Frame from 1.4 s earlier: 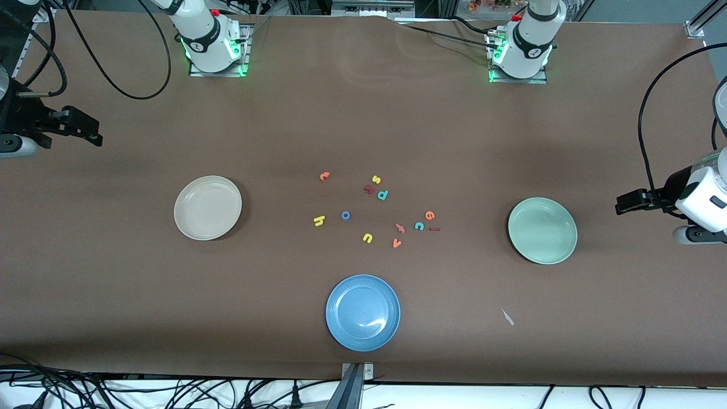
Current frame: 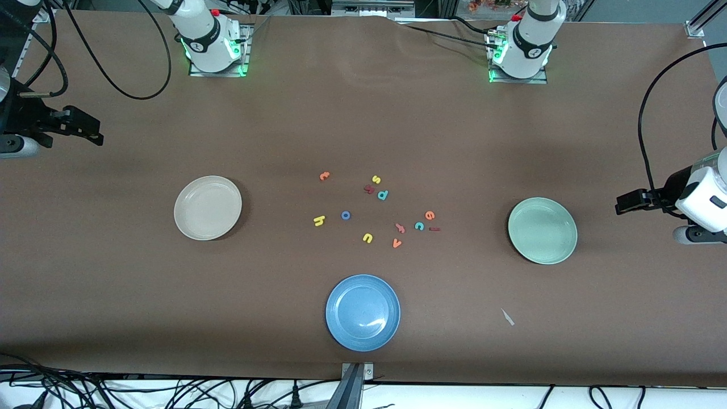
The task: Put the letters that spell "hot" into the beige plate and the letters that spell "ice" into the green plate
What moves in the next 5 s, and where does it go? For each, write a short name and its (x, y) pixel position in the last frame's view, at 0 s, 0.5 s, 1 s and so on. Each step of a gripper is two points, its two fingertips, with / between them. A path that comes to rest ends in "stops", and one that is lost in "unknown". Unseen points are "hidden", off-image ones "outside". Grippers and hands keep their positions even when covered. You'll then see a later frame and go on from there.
robot's left gripper: (618, 210)/(661, 208) (618, 210)/(661, 208) (618, 210)/(661, 208) (618, 210)/(660, 208) (618, 210)/(660, 208) (618, 210)/(660, 208) (602, 209)/(644, 209) (547, 212)/(586, 210) (528, 217)/(565, 212) (487, 222)/(521, 215) (443, 214)/(473, 207)
robot's right gripper: (54, 143)/(100, 141) (61, 143)/(107, 141) (82, 141)/(126, 136) (91, 144)/(133, 138) (122, 148)/(164, 140) (165, 171)/(205, 164) (211, 177)/(251, 174) (271, 182)/(306, 181) (284, 192)/(316, 191) (296, 211)/(326, 211) (302, 218)/(331, 218)

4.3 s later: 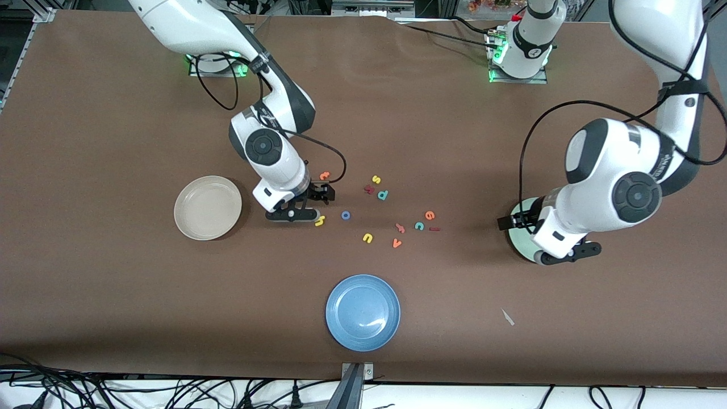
yellow letter h: (319, 220) (319, 220) (319, 220) (315, 221) (300, 222) (286, 223) (231, 209) (211, 195) (223, 190) stops
robot's left gripper: (502, 224)/(536, 217) (456, 217)/(487, 210) (432, 218)/(459, 210) (422, 220)/(443, 212) (417, 220)/(435, 213) (418, 222)/(436, 216) (419, 222)/(437, 217) (422, 221)/(435, 217) stops
robot's right gripper: (295, 203)/(325, 203) (298, 218)/(328, 218) (303, 219)/(331, 219) (308, 220)/(328, 220) (313, 221)/(323, 221) (294, 223)/(304, 223) (222, 210)/(233, 208) (185, 192)/(201, 188) (191, 189)/(216, 185) (263, 175)/(287, 176) (305, 166)/(327, 171)

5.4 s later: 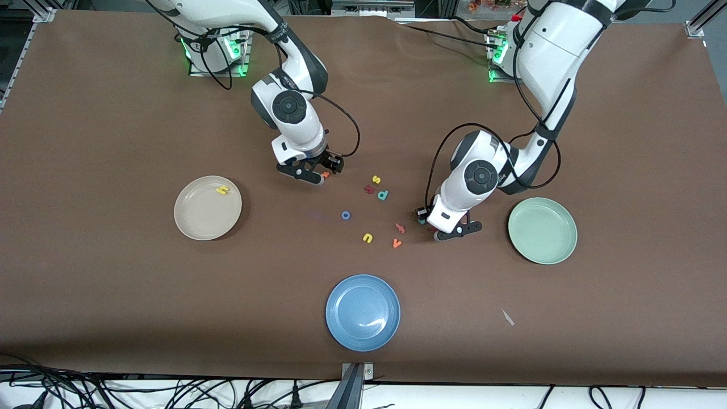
orange letter t: (325, 175) (325, 175) (325, 175) (319, 176) (286, 182) (252, 187) (231, 193) (232, 200) stops
robot's left gripper: (425, 217)/(432, 215) (457, 215)/(465, 212) (523, 217)/(531, 216) (534, 218)/(542, 217) (525, 223)/(544, 220) (485, 229)/(513, 218) (435, 208)/(457, 201) (422, 222)/(438, 208) (418, 227)/(429, 214) (419, 229)/(427, 219) (419, 226)/(424, 221)
robot's right gripper: (313, 165)/(334, 172) (314, 167)/(333, 175) (318, 169)/(334, 176) (321, 172)/(331, 176) (321, 176)/(326, 178) (276, 178)/(281, 180) (212, 190)/(219, 190) (206, 188)/(228, 189) (244, 183)/(265, 187) (306, 187)/(326, 194) (322, 201)/(340, 211)

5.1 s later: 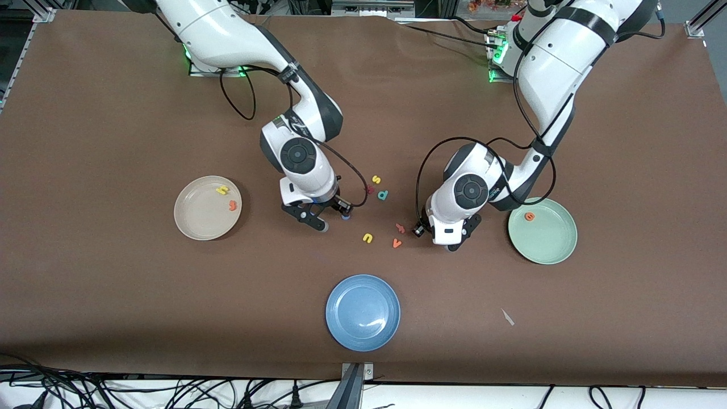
blue letter o: (345, 215) (345, 215) hidden hidden hidden hidden hidden hidden (200, 193) stops
robot's left gripper: (418, 226)/(423, 220) (421, 225)/(422, 223) (460, 223)/(462, 221) (525, 213)/(527, 212) (566, 218)/(568, 218) (554, 225)/(570, 222) (501, 232)/(530, 219) (452, 243)/(473, 221) (443, 251)/(450, 222) (437, 247)/(437, 221) (435, 245)/(435, 224)
robot's right gripper: (325, 202)/(343, 212) (332, 205)/(348, 216) (334, 208)/(350, 219) (339, 210)/(349, 217) (334, 216)/(341, 221) (254, 201)/(263, 204) (180, 184)/(190, 185) (177, 183)/(202, 186) (162, 176)/(192, 179) (117, 145)/(159, 145) (84, 128)/(129, 127)

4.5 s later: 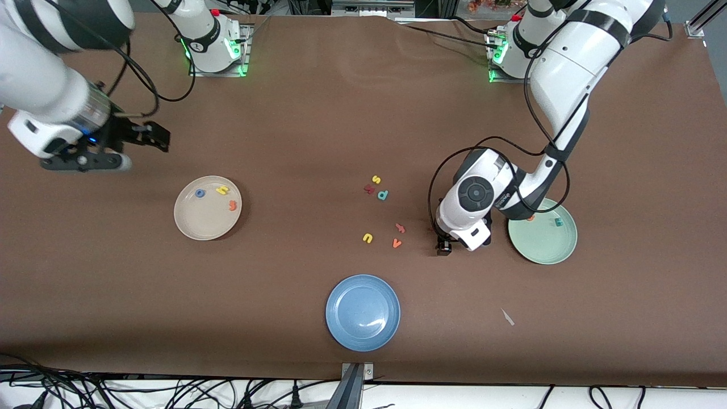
dark red letter i: (434, 229) (434, 229) hidden hidden hidden hidden hidden (529, 227) stops
robot's left gripper: (437, 247)/(438, 221) (436, 245)/(435, 224) (433, 242)/(433, 229) (433, 237)/(433, 235) (470, 240)/(471, 238) (535, 225)/(537, 223) (537, 225)/(541, 222) (545, 239)/(567, 225) (586, 222)/(621, 210) (598, 208)/(639, 202) (593, 209)/(637, 207)
robot's right gripper: (121, 148)/(163, 147) (85, 129)/(130, 128) (62, 138)/(108, 137) (66, 134)/(112, 133) stops

